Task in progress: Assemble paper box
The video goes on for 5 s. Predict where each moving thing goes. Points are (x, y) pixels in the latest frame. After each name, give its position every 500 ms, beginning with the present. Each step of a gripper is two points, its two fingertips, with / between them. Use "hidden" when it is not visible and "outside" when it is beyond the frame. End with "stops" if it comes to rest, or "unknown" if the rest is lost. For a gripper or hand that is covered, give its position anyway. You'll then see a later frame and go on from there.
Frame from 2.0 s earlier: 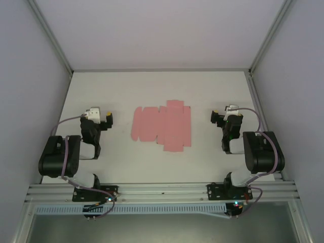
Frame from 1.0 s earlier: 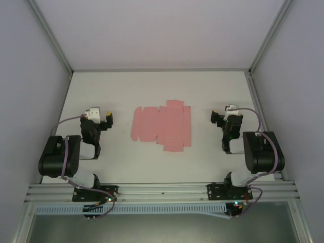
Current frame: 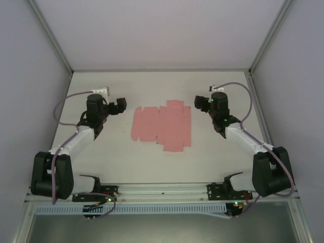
pink paper box: (163, 125) (163, 125) (163, 125) (166, 122) (171, 117) (173, 114) (173, 115) (171, 107) (177, 98) (178, 97) (177, 111)
robot's left gripper: (106, 100)/(122, 98) (123, 120)/(137, 116) (129, 125)/(142, 121) (137, 125)/(147, 121) (150, 121)/(154, 117) (163, 110)/(163, 107) (159, 111)/(159, 111) (155, 105)/(156, 105) (158, 96)/(158, 96) (157, 96)/(157, 96) (139, 104)/(150, 100)
robot's right gripper: (199, 95)/(213, 97) (186, 118)/(191, 119) (190, 120)/(190, 120) (190, 120)/(190, 120) (190, 120)/(190, 120) (190, 121)/(190, 121) (193, 122)/(193, 122) (195, 108)/(209, 113) (196, 108)/(203, 114) (197, 102)/(197, 102) (195, 105)/(196, 105)

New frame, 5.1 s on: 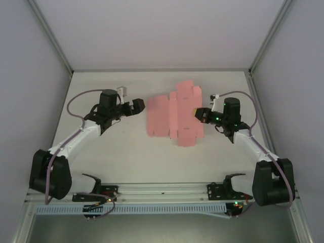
pink paper box: (177, 114) (174, 130) (172, 133) (172, 132) (173, 131) (173, 130) (173, 129) (173, 128) (173, 128) (172, 127) (170, 123)
robot's left gripper: (129, 106)/(143, 102) (127, 107)/(142, 109) (143, 110)/(151, 117) (150, 110)/(150, 110) (149, 111)/(149, 111) (149, 112)/(149, 112) (143, 110)/(150, 118) (135, 105)/(148, 109) (141, 105)/(154, 108) (147, 104)/(161, 108) (141, 106)/(155, 107)
robot's right gripper: (193, 110)/(194, 110) (181, 116)/(181, 116) (174, 117)/(174, 116) (174, 115)/(174, 113) (178, 115)/(180, 109) (182, 109)/(183, 108) (183, 116)/(183, 116) (180, 110)/(180, 110) stops

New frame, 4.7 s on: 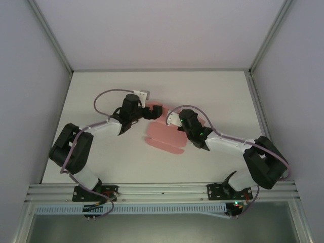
pink paper box: (171, 127) (170, 121) (168, 121) (168, 121) (168, 122) (169, 124) (169, 126) (171, 129) (174, 131) stops
robot's left gripper: (147, 104)/(162, 107) (128, 104)/(141, 104) (136, 107)/(143, 109) (147, 107)/(148, 107) (152, 112)/(152, 112) (152, 117)/(152, 117) (157, 121)/(157, 121) (160, 119)/(160, 119) (136, 112)/(151, 119) (124, 113)/(138, 113) (137, 108)/(147, 109)
robot's right gripper: (182, 111)/(182, 111) (186, 106)/(186, 105) (185, 108)/(185, 107) (184, 107)/(185, 107) (188, 106)/(188, 106) (188, 107)/(189, 106) (186, 109)/(186, 109) (182, 113)/(182, 113) (182, 112)/(182, 112) stops

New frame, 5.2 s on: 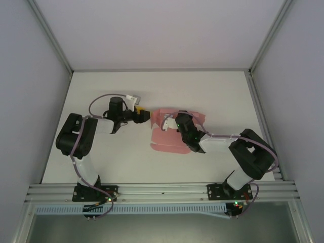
pink paper box: (175, 130) (175, 132) (175, 133) (174, 134) (172, 134) (171, 134) (166, 134) (167, 138) (165, 139) (164, 138) (165, 136)
robot's left gripper: (146, 110)/(152, 112) (154, 120)/(157, 123) (159, 119)/(162, 122) (160, 118)/(164, 121) (160, 116)/(160, 117) (154, 115)/(158, 116) (155, 117)/(156, 117) (160, 119)/(160, 120) (160, 120)/(161, 121) (157, 120)/(159, 121) (155, 118)/(155, 118)
robot's right gripper: (181, 111)/(181, 111) (180, 113)/(181, 112) (180, 113)/(181, 113) (179, 115)/(179, 114) (179, 115)/(179, 115) (177, 115)/(177, 115) (170, 120)/(179, 104) (170, 102)/(185, 91) (163, 116)/(176, 106) (161, 117)/(174, 106) (165, 114)/(179, 104)

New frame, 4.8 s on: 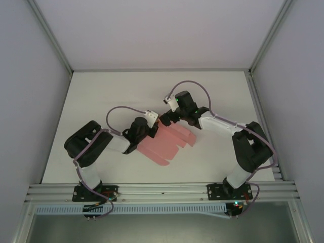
pink paper box: (165, 138) (165, 133) (166, 128) (166, 124) (166, 124) (166, 125) (161, 125) (163, 125) (158, 127) stops
robot's left gripper: (157, 119)/(157, 119) (149, 109)/(149, 109) (150, 107)/(150, 107) (152, 107)/(152, 107) (149, 107)/(149, 107) (149, 108)/(149, 108) (148, 108)/(148, 108) (146, 108)/(146, 108) (144, 110)/(144, 110) stops
robot's right gripper: (162, 116)/(175, 105) (182, 100)/(201, 92) (181, 114)/(198, 107) (177, 109)/(193, 105) (191, 128)/(208, 127) (189, 119)/(207, 119) (177, 118)/(194, 116) (183, 116)/(201, 114) (208, 109)/(226, 112) (187, 113)/(202, 111) (175, 121)/(185, 114)

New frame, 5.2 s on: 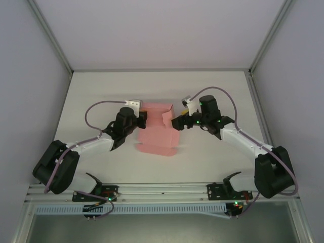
pink paper box: (157, 129) (158, 129) (160, 129) (161, 128) (163, 127) (160, 127) (160, 128) (162, 127) (168, 125) (172, 124) (168, 126)
robot's left gripper: (146, 111)/(146, 111) (147, 111)/(147, 111) (149, 111)/(149, 111) (149, 109)/(149, 109) (148, 111)/(148, 111) (146, 111)/(146, 111) (146, 112)/(146, 112) (146, 112)/(146, 112) (149, 111)/(149, 111) (153, 111)/(153, 111) (150, 113)/(150, 113)
robot's right gripper: (171, 119)/(181, 112) (167, 115)/(175, 110) (172, 111)/(174, 110) (175, 107)/(177, 106) (175, 111)/(181, 108) (179, 113)/(186, 109) (178, 114)/(188, 109) (172, 114)/(179, 111) (179, 106)/(180, 106) (183, 104)/(185, 104) (178, 107)/(188, 104)

